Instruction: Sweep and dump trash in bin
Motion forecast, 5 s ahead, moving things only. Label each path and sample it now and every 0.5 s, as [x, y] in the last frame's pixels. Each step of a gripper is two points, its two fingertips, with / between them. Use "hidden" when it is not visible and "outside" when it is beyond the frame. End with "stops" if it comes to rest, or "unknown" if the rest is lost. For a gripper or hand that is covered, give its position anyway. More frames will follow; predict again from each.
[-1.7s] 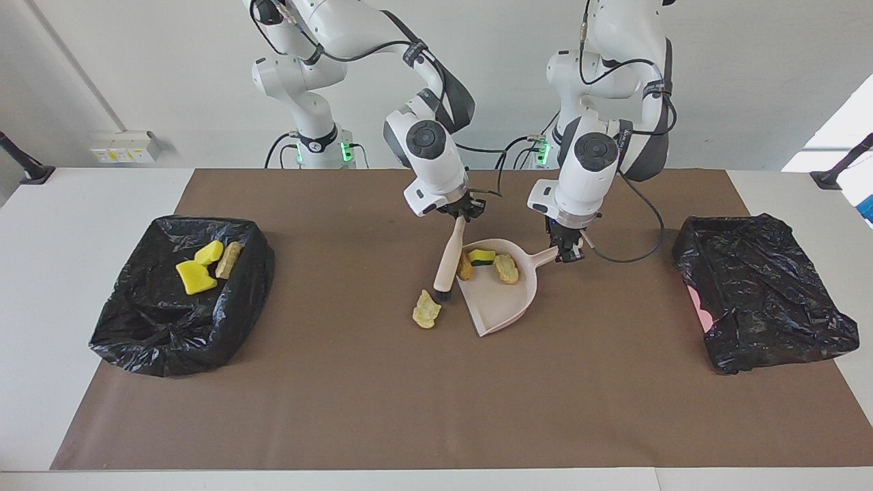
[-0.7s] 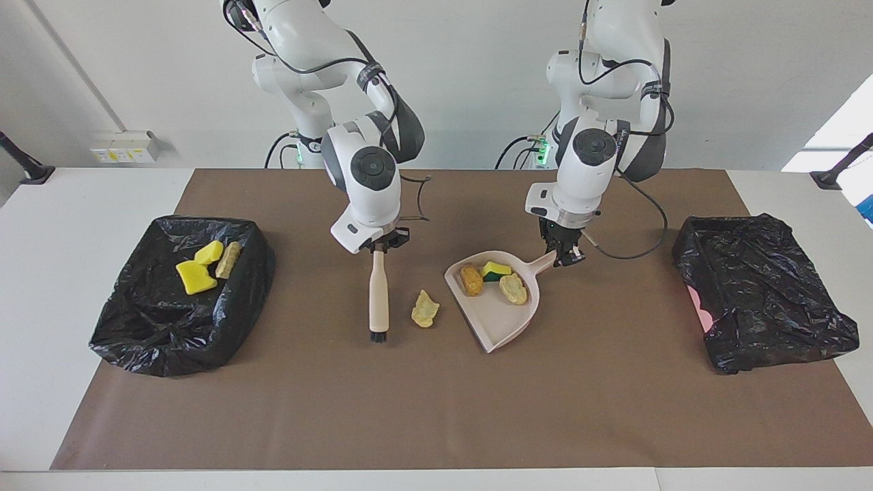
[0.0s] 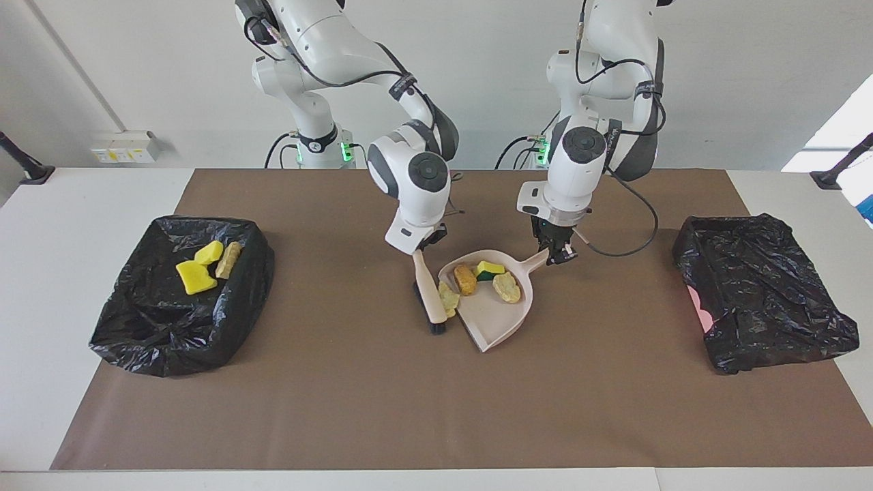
beige hand brush: [428, 289] [420, 275] [418, 256] [429, 230] [456, 212] [473, 209] stops
pale pink dustpan: [490, 295] [496, 298] [505, 303] [529, 307] [614, 295] [728, 272] [800, 253] [822, 233] [816, 231] [814, 238] [822, 242]
yellow and green sponge: [490, 270] [500, 271] [510, 274] [530, 277] [597, 266] [691, 248] [760, 233] [788, 211] [787, 213] [780, 229] [758, 243]
orange-brown nugget: [464, 280] [477, 279] [489, 282] [509, 287] [583, 281] [688, 267] [761, 252] [781, 229] [770, 229] [759, 243] [740, 253]
pale yellow food scrap: [447, 297] [464, 294] [478, 296] [501, 305] [583, 303] [697, 293] [773, 276] [786, 252] [750, 259] [724, 276] [724, 277]
pale yellow food scrap: [506, 286] [511, 292] [520, 296] [545, 299] [625, 284] [727, 258] [795, 239] [826, 222] [798, 239] [758, 272] [750, 281]
robot's left gripper: [543, 254]/[550, 263] [545, 254]/[552, 263] [552, 255]/[561, 263] [581, 250]/[593, 258] [635, 217]/[650, 222] [709, 198]/[724, 199] [767, 180]/[782, 180] [823, 158]/[840, 159] [838, 158]/[856, 162] [853, 167]/[872, 172] outside
robot's right gripper: [431, 239]/[440, 236] [423, 232]/[433, 229] [393, 213]/[404, 210] [422, 183]/[433, 181] [455, 173]/[464, 172] [467, 181]/[476, 181] [463, 183]/[477, 183] [443, 175]/[477, 174] [395, 172]/[435, 167] [336, 180]/[380, 170] [300, 185]/[346, 179]

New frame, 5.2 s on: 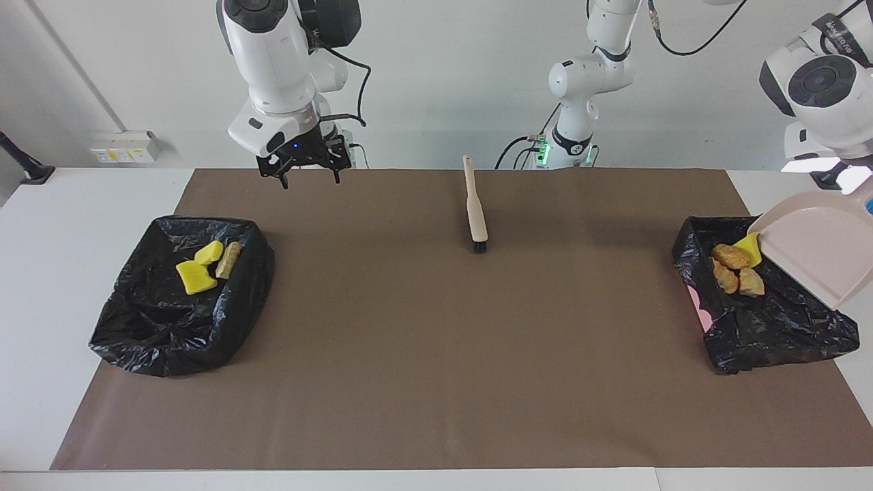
pale pink dustpan: [825, 243] [837, 235] [792, 266] [746, 305] [621, 322] [499, 344] [477, 335] stops
robot's left gripper: outside outside [848, 185]/[869, 191] [741, 222]/[761, 224] [599, 247]/[614, 248] [489, 277]/[502, 278] [472, 270]/[485, 271] [471, 269]/[484, 270] [470, 270]/[484, 271] [463, 268]/[499, 270] [512, 268]/[550, 268]
robot's right gripper: [290, 185]/[338, 180] [237, 189]/[287, 185] [190, 187]/[240, 187] [192, 174]/[241, 176] [186, 174]/[234, 178] [181, 174]/[228, 178] [187, 175]/[235, 178] stops

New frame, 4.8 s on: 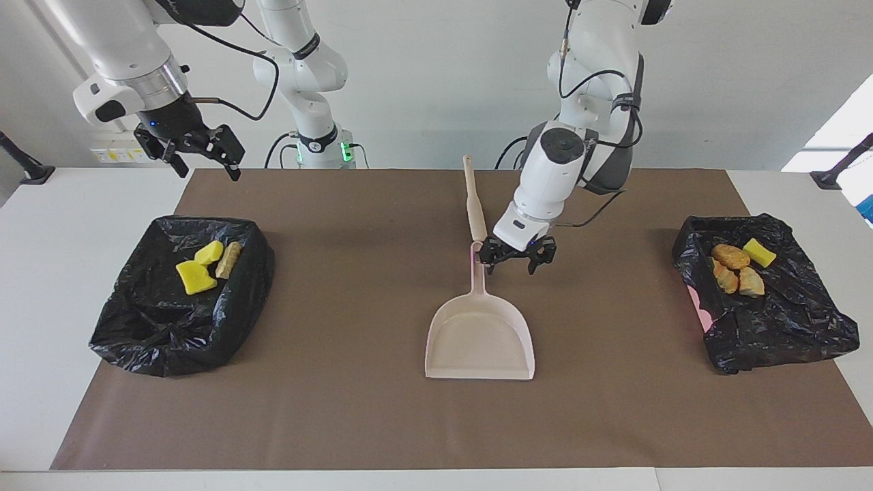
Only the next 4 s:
robot's left gripper: [490, 272]/[528, 272] [566, 244]/[606, 245] [634, 218]/[675, 220] [679, 213]/[719, 214] [734, 193]/[782, 191] [712, 163]/[762, 162] [697, 157]/[749, 158] [687, 160]/[736, 161] [682, 156]/[730, 157]

